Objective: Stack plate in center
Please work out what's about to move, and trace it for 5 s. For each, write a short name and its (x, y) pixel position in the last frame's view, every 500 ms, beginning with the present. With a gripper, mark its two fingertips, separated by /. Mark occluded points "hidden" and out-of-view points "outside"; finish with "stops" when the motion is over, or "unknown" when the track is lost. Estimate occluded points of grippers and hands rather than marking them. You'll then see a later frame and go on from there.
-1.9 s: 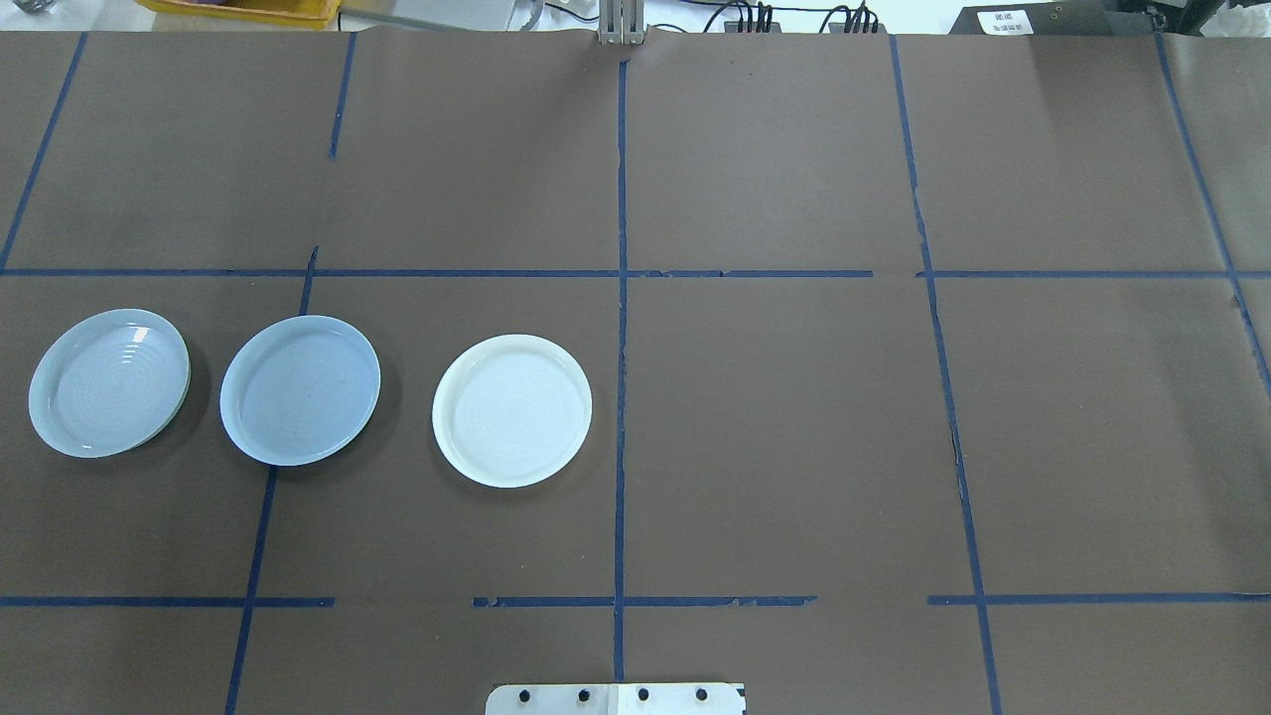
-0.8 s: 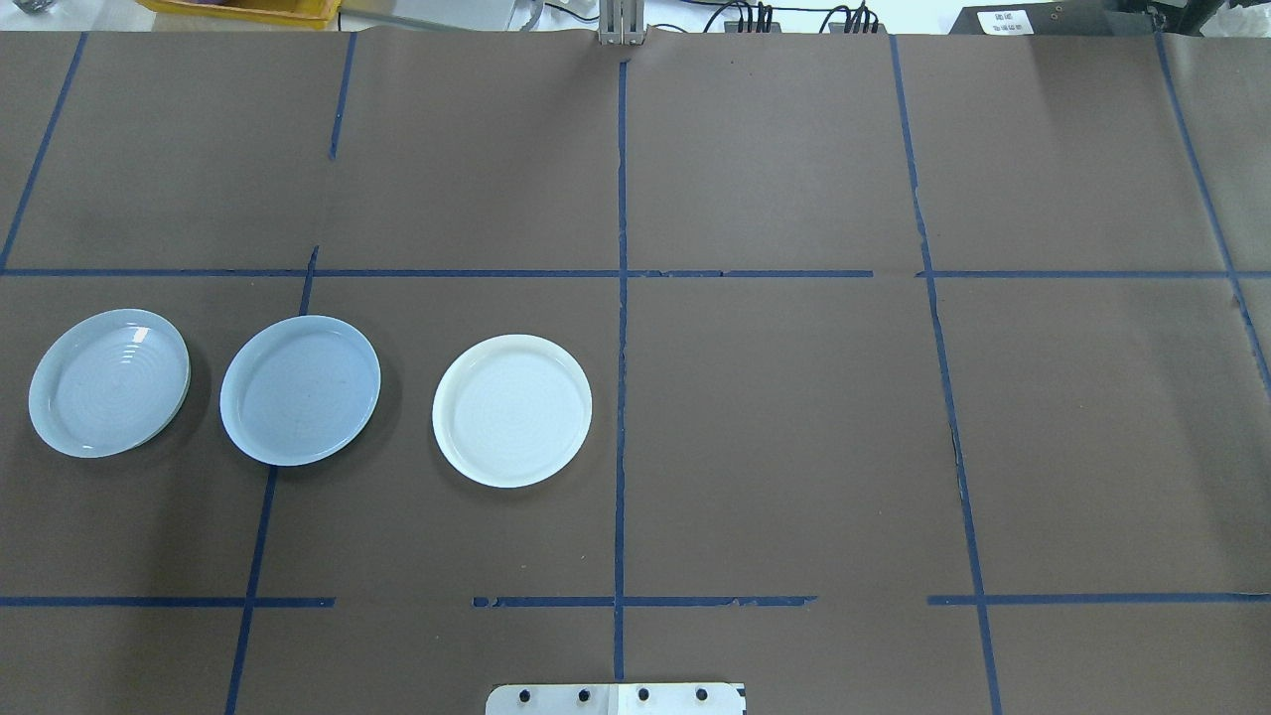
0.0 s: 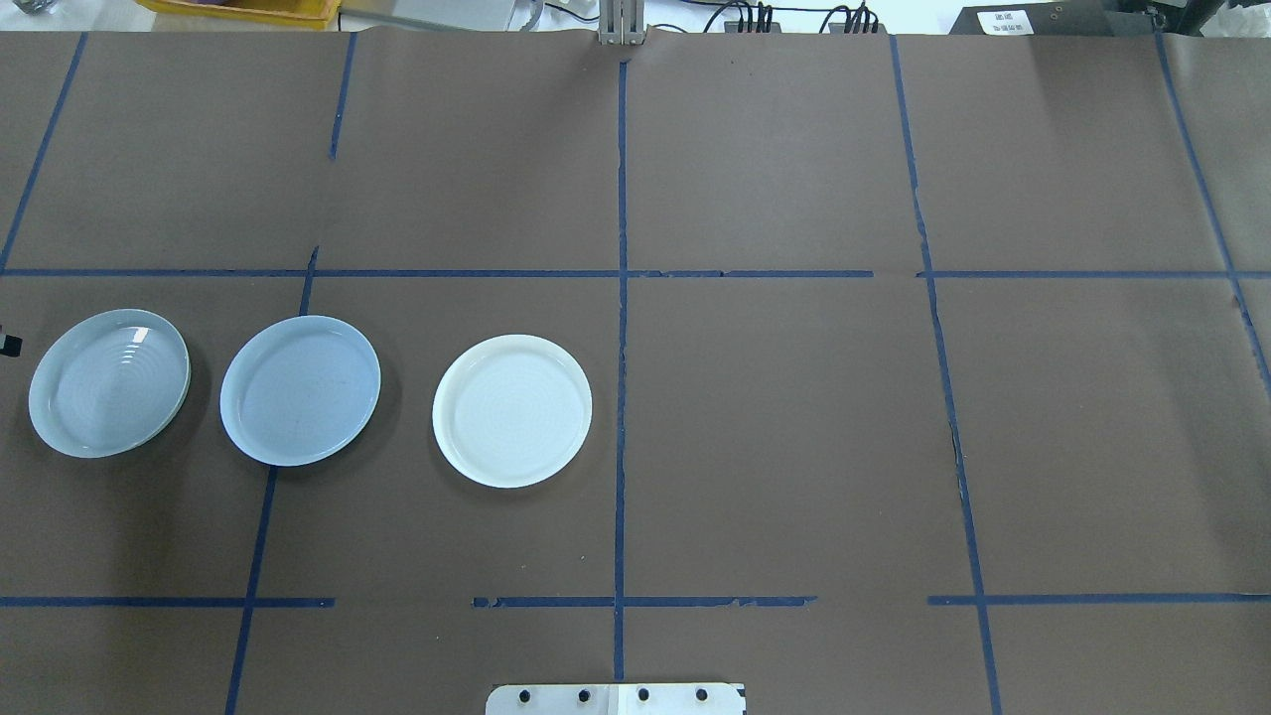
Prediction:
light blue plate: (109, 381) (109, 381) (110, 381) (113, 382) (108, 394) (66, 386) (69, 365) (177, 350) (274, 362) (295, 376) (295, 386)
black gripper: (20, 348)/(0, 377) (56, 367)/(11, 385) (68, 375)/(28, 383) (56, 376)/(44, 380) (47, 382)/(35, 388) (18, 379)/(6, 385) outside (111, 353)/(99, 360) (206, 369)/(194, 375) (227, 382)/(215, 388) (221, 389)/(203, 397)

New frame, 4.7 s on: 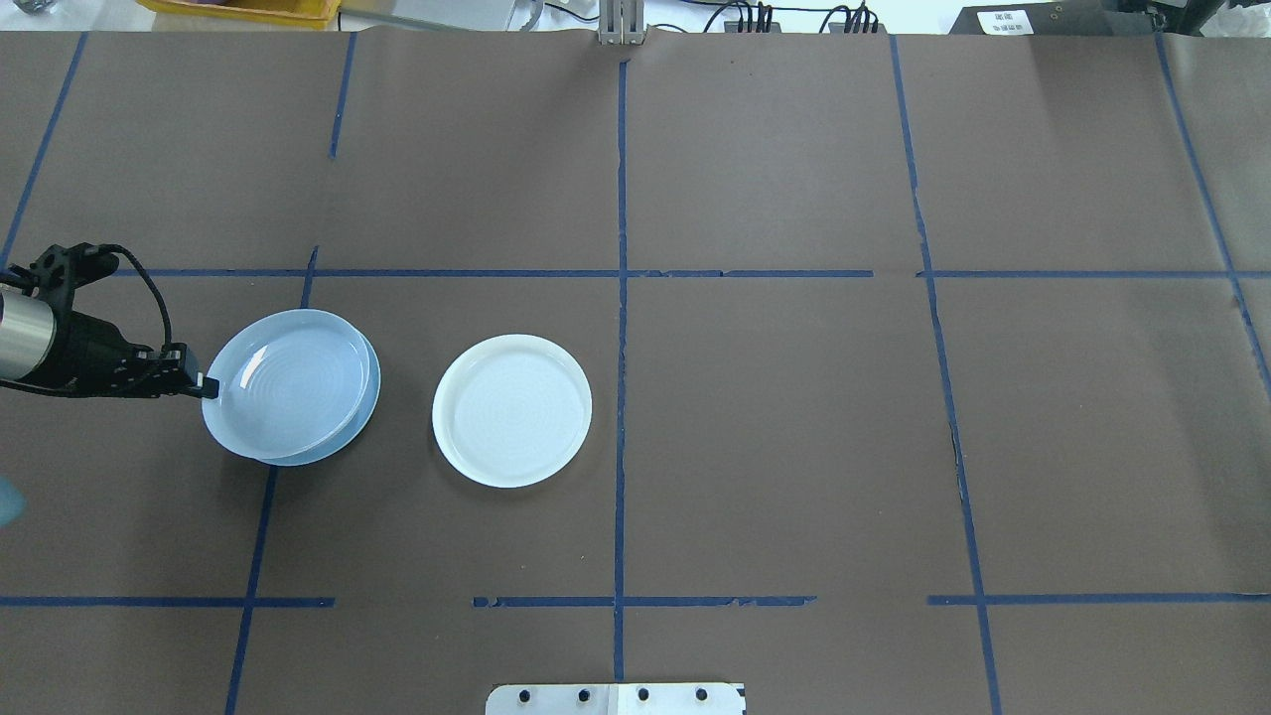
white plate: (512, 409) (512, 409) (512, 409) (512, 409) (512, 409) (512, 409) (513, 409) (516, 401) (470, 382) (365, 360) (309, 367)
black gripper: (218, 387)/(207, 393) (229, 384)/(201, 396) (261, 358)/(201, 378) (385, 357)/(311, 380) (456, 378)/(380, 402) (476, 400)/(416, 420) (468, 417)/(438, 429) (447, 414)/(437, 420) (395, 392)/(385, 398) (290, 360)/(278, 366) (233, 361)/(221, 369)

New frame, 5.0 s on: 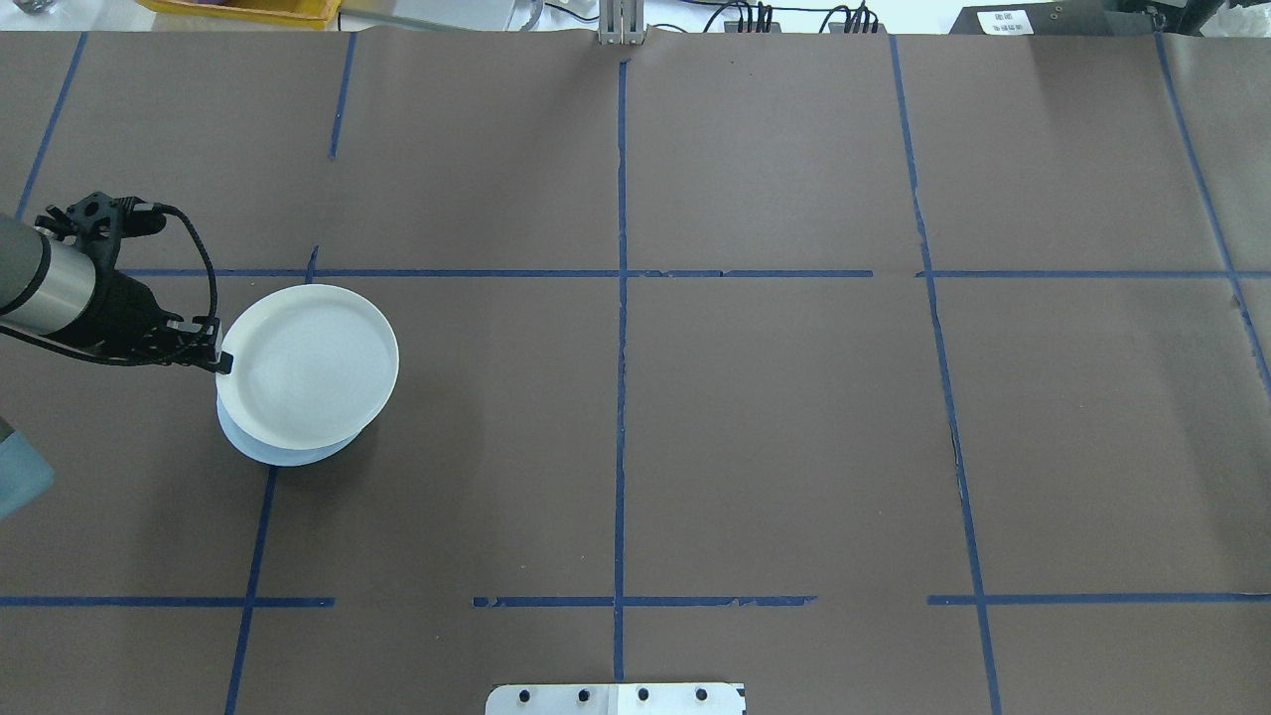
black gripper: (232, 362)/(220, 369) (215, 371)/(195, 377) (217, 350)/(144, 357) (124, 275)/(29, 281) (12, 234)/(0, 246) outside outside outside outside outside outside

